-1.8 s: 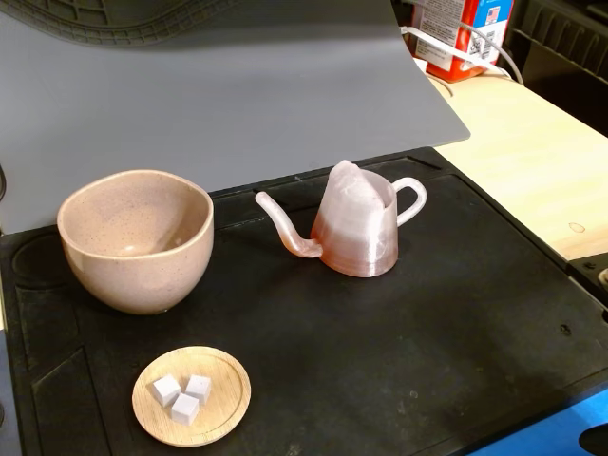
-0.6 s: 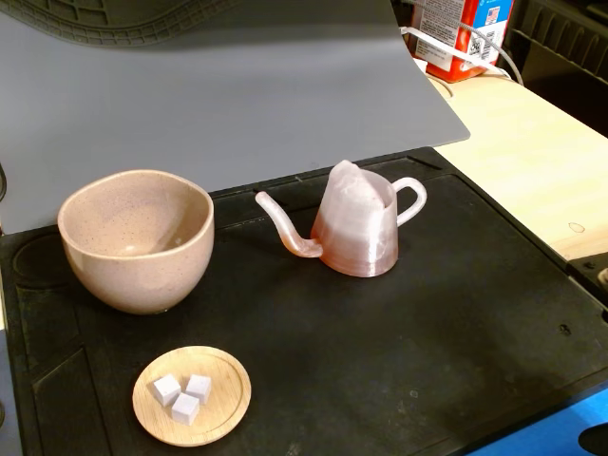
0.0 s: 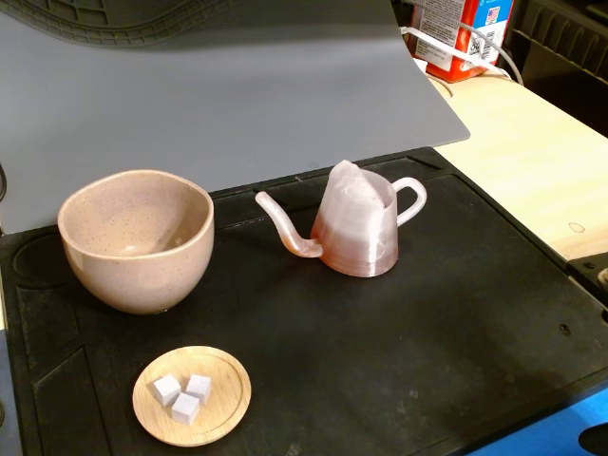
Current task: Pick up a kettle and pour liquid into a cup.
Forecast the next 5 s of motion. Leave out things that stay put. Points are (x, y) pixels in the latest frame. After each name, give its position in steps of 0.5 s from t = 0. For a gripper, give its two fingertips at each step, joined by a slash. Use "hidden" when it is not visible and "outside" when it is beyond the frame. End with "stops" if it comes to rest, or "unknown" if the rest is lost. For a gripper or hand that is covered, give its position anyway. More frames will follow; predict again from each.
translucent pink kettle: (353, 220) (353, 220) (353, 220) (353, 220) (353, 220) (353, 220) (352, 220) (352, 220) (352, 219) (342, 205) (327, 172)
gripper: outside (560, 341)/(559, 341) (473, 239)/(472, 239) (430, 219)/(429, 219) (442, 184)/(421, 196) (406, 185)/(375, 205) (403, 174)/(372, 193) (412, 164)/(380, 182) (416, 163)/(413, 165) (407, 161)/(404, 162) (402, 101)/(398, 103)

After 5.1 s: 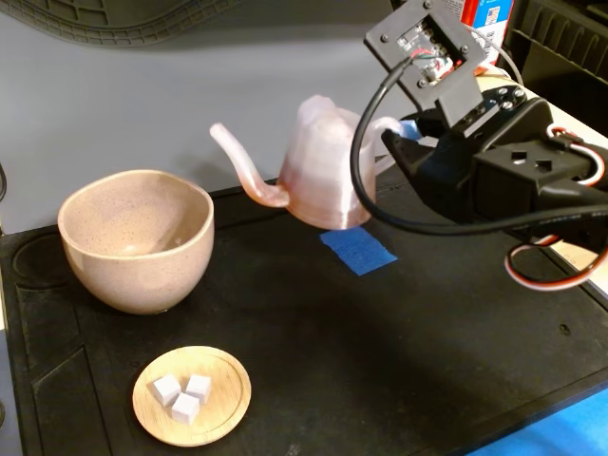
translucent pink kettle: (324, 164) (299, 133) (284, 136) (282, 130) (280, 124) (293, 129) (316, 142) (338, 154) (357, 183) (359, 216) (367, 219)
gripper: (395, 105)/(392, 107) (371, 71)/(367, 73) (350, 51)/(347, 54) (338, 13)/(335, 17) (322, 4)/(320, 9) (322, 4)/(320, 9) (324, 5)/(321, 9) (410, 90)/(407, 92) (420, 135)/(417, 136) (421, 161)/(418, 163) (429, 152)/(426, 154)

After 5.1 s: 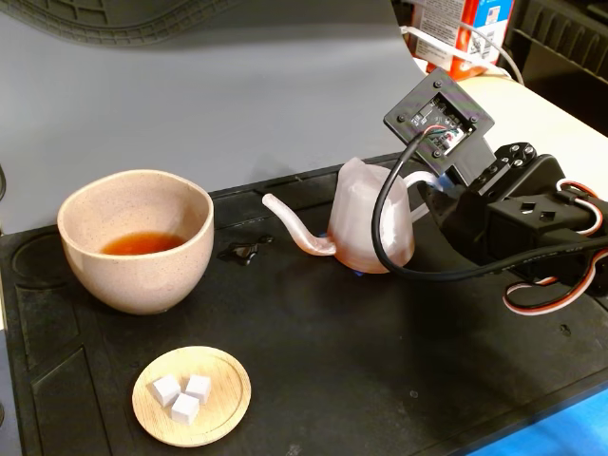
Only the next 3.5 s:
gripper: (429, 151)/(426, 153) (429, 158)/(426, 159) (417, 160)/(398, 173) (445, 161)/(424, 173) outside (554, 168)/(553, 168) (596, 437)/(596, 437) (599, 445)/(598, 445)

